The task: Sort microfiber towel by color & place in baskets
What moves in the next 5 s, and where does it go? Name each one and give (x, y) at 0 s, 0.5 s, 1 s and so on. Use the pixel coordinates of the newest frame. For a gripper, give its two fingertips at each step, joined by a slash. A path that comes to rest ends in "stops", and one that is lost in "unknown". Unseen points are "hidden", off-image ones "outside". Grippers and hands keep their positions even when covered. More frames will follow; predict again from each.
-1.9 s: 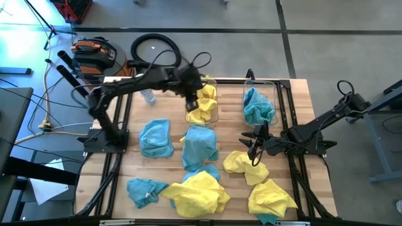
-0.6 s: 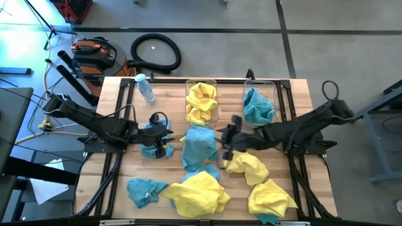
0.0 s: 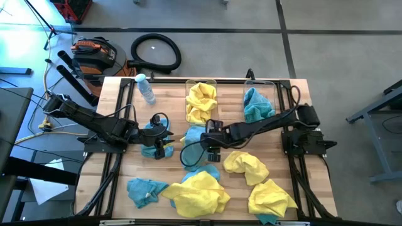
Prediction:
blue microfiber towel: (199, 147) (198, 147) (215, 131) (245, 106) (259, 98) (258, 101) stops
robot's left gripper: (174, 135)/(175, 140) (174, 135)/(175, 140) (173, 135)/(174, 140) (173, 135)/(174, 140) (173, 135)/(174, 140) (173, 135)/(174, 140) (173, 135)/(174, 140) (173, 135)/(174, 140) (174, 131)/(176, 136) (184, 144)/(184, 150) (195, 169)/(195, 175)
robot's right gripper: (207, 145)/(208, 138) (208, 141)/(208, 140) (220, 124)/(220, 124) (262, 91)/(262, 91) (275, 85)/(275, 85) (258, 88)/(258, 88) (255, 102)/(255, 102) (252, 102)/(256, 101) (259, 98)/(263, 97) (250, 111)/(253, 109) (247, 117)/(250, 115)

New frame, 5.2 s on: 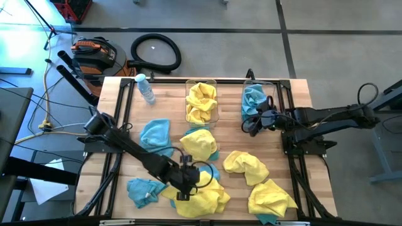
large yellow microfiber towel: (195, 195) (195, 195) (195, 195) (195, 195) (195, 195) (191, 185) (194, 145) (198, 94) (202, 99) (200, 103) (198, 104)
robot's left gripper: (196, 177)/(196, 183) (194, 184)/(194, 184) (190, 175)/(190, 175) (186, 184)/(186, 188) (183, 189)/(183, 189) (185, 177)/(185, 177) (188, 129)/(188, 129) (188, 72)/(188, 72) (205, 81)/(205, 81) (200, 91)/(201, 91) (205, 103)/(206, 107)
robot's right gripper: (247, 119)/(249, 117) (246, 120)/(249, 118) (241, 132)/(243, 129) (240, 139)/(242, 136) (239, 144)/(241, 141) stops

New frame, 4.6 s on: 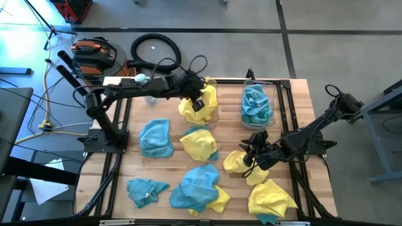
robot's left gripper: (202, 94)/(202, 94) (204, 104)/(206, 108) (203, 101)/(205, 106) (189, 102)/(191, 108) (189, 105)/(189, 106) (205, 99)/(205, 99) (207, 115)/(207, 115) (207, 110)/(208, 114) (199, 113)/(200, 116) (178, 135)/(179, 139) (172, 136)/(172, 140)

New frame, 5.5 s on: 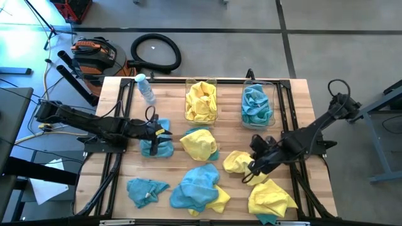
yellow microfiber towel: (246, 166) (246, 166) (245, 166) (240, 158) (228, 128) (206, 94) (203, 97) (201, 100) stops
robot's right gripper: (251, 157)/(251, 157) (252, 168)/(253, 166) (247, 171)/(253, 164) (248, 162)/(249, 161) (237, 127)/(237, 127) (209, 87)/(209, 87) (205, 95)/(205, 95) (199, 106)/(200, 106) (200, 105)/(202, 101) (211, 105)/(214, 101) (237, 134)/(239, 130)

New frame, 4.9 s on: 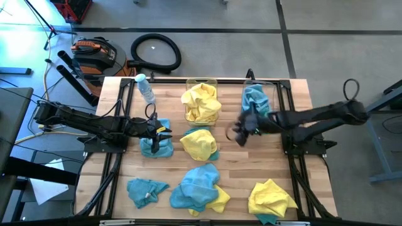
blue microfiber towel: (156, 139) (156, 139) (156, 139) (161, 140) (174, 134) (199, 128) (220, 124) (231, 122) (244, 109) (259, 97) (258, 95)
robot's left gripper: (172, 132)/(172, 136) (164, 126)/(166, 130) (155, 137)/(157, 140) (161, 142)/(162, 142) (173, 132)/(173, 132) (199, 121)/(199, 121) (228, 119)/(228, 119) (239, 113)/(239, 114) (224, 112)/(225, 117) (212, 112)/(213, 117) (191, 118)/(192, 123)
robot's right gripper: (232, 129)/(235, 125) (244, 147)/(247, 143) (245, 144)/(248, 140) (245, 144)/(248, 140) (240, 137)/(243, 133) (229, 129)/(232, 120) (227, 126)/(231, 115) (228, 121)/(230, 117) (237, 110)/(237, 109) (262, 93)/(262, 93) (261, 89)/(261, 89)

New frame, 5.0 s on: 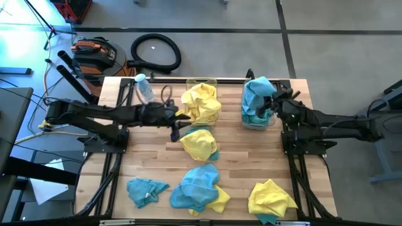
blue microfiber towel: (258, 95) (258, 97) (257, 98) (256, 100) stops
robot's left gripper: (191, 118)/(192, 123) (184, 121)/(185, 126) (181, 123)/(182, 127) stops
robot's right gripper: (261, 89)/(261, 89) (267, 86)/(267, 86) (260, 98)/(260, 98) (254, 102)/(257, 99) (260, 96)/(264, 94) (260, 96)/(264, 94) (272, 91)/(277, 89) (257, 93)/(262, 91) (254, 100)/(259, 98) (256, 96)/(260, 95) (259, 93)/(264, 92)

